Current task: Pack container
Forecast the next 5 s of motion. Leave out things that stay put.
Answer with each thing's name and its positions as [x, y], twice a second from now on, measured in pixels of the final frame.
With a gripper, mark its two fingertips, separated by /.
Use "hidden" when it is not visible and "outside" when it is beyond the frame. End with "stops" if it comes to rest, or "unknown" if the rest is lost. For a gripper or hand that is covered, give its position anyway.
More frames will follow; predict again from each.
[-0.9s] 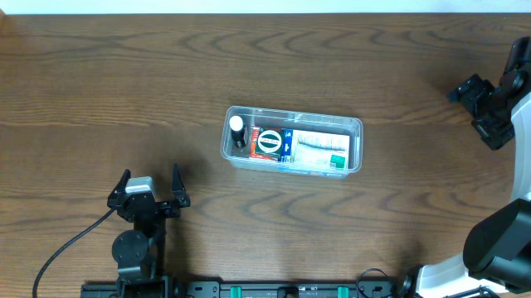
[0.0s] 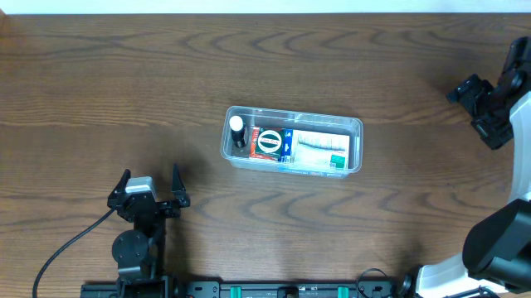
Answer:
robot's right gripper: [453, 101]/[482, 134] [385, 84]/[432, 98] [391, 35]/[447, 41] [388, 126]/[434, 125] [381, 156]/[422, 156] [385, 165]/[424, 168] [389, 165]/[430, 166] [391, 164]/[432, 167] [385, 167]/[430, 164] stops

